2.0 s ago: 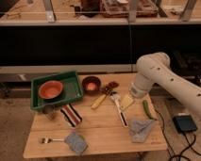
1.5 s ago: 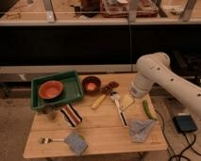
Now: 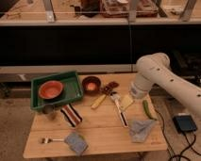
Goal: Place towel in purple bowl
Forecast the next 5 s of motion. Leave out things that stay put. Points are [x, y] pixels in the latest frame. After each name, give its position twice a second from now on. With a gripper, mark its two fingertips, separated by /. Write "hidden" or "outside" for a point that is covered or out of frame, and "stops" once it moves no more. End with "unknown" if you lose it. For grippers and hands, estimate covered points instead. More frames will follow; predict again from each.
grey towel: [141, 130] [141, 130] [141, 130] [141, 130] [140, 130] [136, 129] [133, 128] [136, 128] stops
robot's right gripper: [138, 100]/[123, 111] [148, 109]/[130, 116] [152, 116]/[132, 120] [155, 122]/[133, 124] [154, 129]/[134, 128] [147, 131]/[140, 131] [144, 130]/[142, 130] [143, 121]/[142, 121] [146, 117]/[135, 118] [151, 123]/[130, 123] [152, 126]/[131, 125]

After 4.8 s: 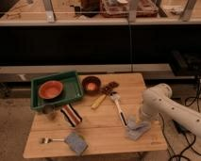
grey towel: [137, 128] [137, 128] [138, 128] [138, 127] [135, 124] [133, 116] [131, 105] [120, 100] [103, 91] [87, 81] [82, 78]
robot's right gripper: [152, 125]/[131, 124] [151, 127]/[130, 126] [144, 128]/[134, 128] [138, 129]/[137, 129] [138, 127]/[137, 127] [137, 111]/[136, 112] [135, 106]/[134, 106] [128, 101]/[127, 102] [108, 92]/[107, 92] [90, 80]/[89, 80] [89, 76]/[81, 79]

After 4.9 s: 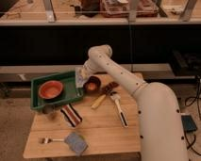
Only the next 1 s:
grey towel: [81, 77] [86, 79] [91, 82]
robot's right gripper: [88, 76]/[81, 79] [99, 76]/[85, 81] [101, 78]/[86, 84]

